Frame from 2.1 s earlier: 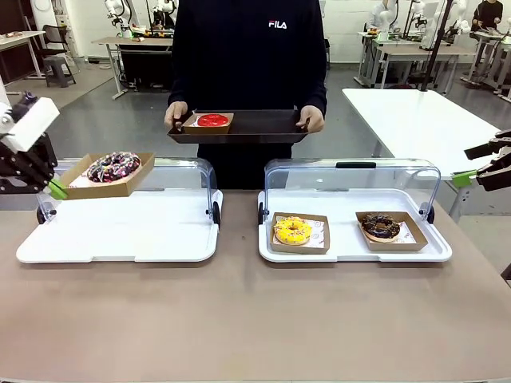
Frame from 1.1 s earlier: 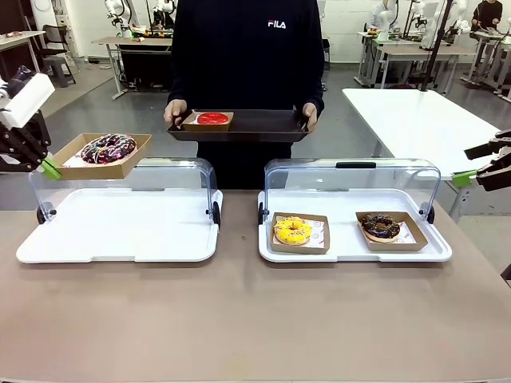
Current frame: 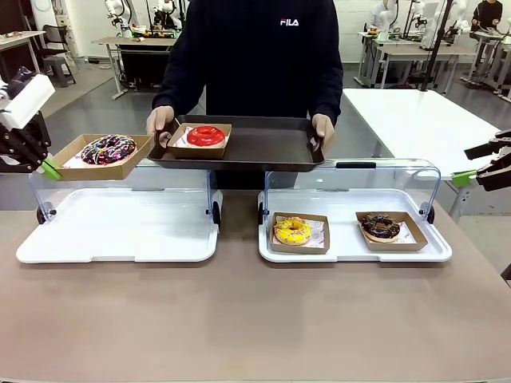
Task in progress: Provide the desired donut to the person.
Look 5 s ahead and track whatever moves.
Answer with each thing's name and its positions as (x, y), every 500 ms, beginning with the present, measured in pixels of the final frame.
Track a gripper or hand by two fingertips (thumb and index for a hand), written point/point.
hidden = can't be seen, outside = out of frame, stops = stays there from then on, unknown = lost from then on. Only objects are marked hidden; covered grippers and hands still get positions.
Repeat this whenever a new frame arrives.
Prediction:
sprinkled chocolate donut in cardboard box: (102, 156) (102, 156) (95, 157) (88, 157) (81, 158) (74, 158) (67, 159) (90, 152) (92, 151) (147, 124) (217, 122)
robot's left gripper: (57, 177)/(57, 176) (57, 177)/(57, 176) (57, 177)/(57, 176) (50, 176)/(50, 176) (50, 176)/(50, 176) (50, 176)/(50, 176) (30, 192)/(30, 191) (51, 180)/(52, 180) (53, 176)/(53, 176) (101, 146)/(101, 145) (197, 126)/(197, 125)

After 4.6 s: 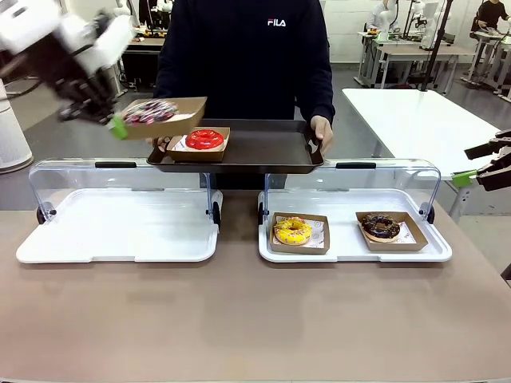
sprinkled chocolate donut in cardboard box: (161, 117) (231, 124) (267, 130) (267, 136) (266, 144) (266, 144) (266, 144) (266, 144) (266, 141) (260, 126) (281, 121)
red glazed donut in cardboard box: (199, 144) (199, 144) (199, 144) (199, 144) (199, 144) (199, 144) (199, 144) (199, 144) (199, 141) (202, 126) (232, 125)
dark serving tray: (236, 146) (236, 146) (236, 146) (236, 146) (236, 146) (236, 146) (236, 146) (236, 146) (237, 144) (236, 128) (260, 126)
hand on the left: (157, 134)/(151, 144) (157, 134)/(151, 144) (157, 134)/(151, 144) (157, 134)/(151, 144) (157, 134)/(151, 144) (157, 134)/(151, 144) (157, 134)/(151, 145) (157, 135)/(152, 145) (160, 132)/(152, 142) (169, 117)/(162, 128) (193, 129)/(195, 139)
hand on the right: (319, 138)/(323, 152) (319, 138)/(323, 152) (319, 138)/(323, 152) (319, 138)/(323, 152) (319, 138)/(323, 152) (319, 138)/(323, 152) (315, 138)/(323, 152) (304, 138)/(323, 152) (304, 124)/(322, 149) (297, 118)/(309, 136) (316, 119)/(324, 120)
robot's left gripper: (123, 135)/(123, 135) (211, 131)/(211, 130) (247, 146)/(247, 146) (249, 148)/(249, 148) (242, 157)/(247, 136) (245, 153)/(248, 129) (240, 153)/(245, 129) (238, 154)/(245, 131) (238, 154)/(244, 131) (238, 154)/(244, 131) (225, 144)/(230, 123)

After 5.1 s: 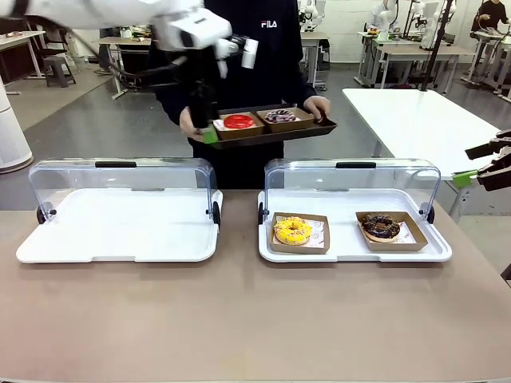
sprinkled chocolate donut in cardboard box: (285, 120) (344, 97) (366, 89) (392, 95) (411, 115) (426, 133) hidden hidden (429, 136) stops
red glazed donut in cardboard box: (238, 125) (327, 107) (368, 101) (406, 107) (428, 129) (443, 147) (445, 150) stops
dark serving tray: (265, 125) (335, 106) (364, 99) (400, 105) (419, 125) (428, 142) (432, 144) stops
hand on the left: (197, 132)/(202, 141) (309, 113)/(313, 125) (369, 111)/(368, 120) (414, 119)/(410, 128) (440, 139)/(435, 148) (459, 153)/(457, 164) (463, 152)/(460, 164) (418, 164)/(413, 175) (339, 184)/(332, 192) (303, 180)/(296, 189) (296, 177)/(287, 188)
hand on the right: (319, 120)/(327, 117) (354, 87)/(362, 85) (365, 78)/(369, 81) (374, 83)/(379, 85) (386, 101)/(392, 101) outside outside outside outside outside outside
robot's left gripper: (209, 143)/(213, 122) (132, 184)/(137, 161) (78, 196)/(81, 169) (52, 178)/(53, 150) (44, 173)/(43, 146) stops

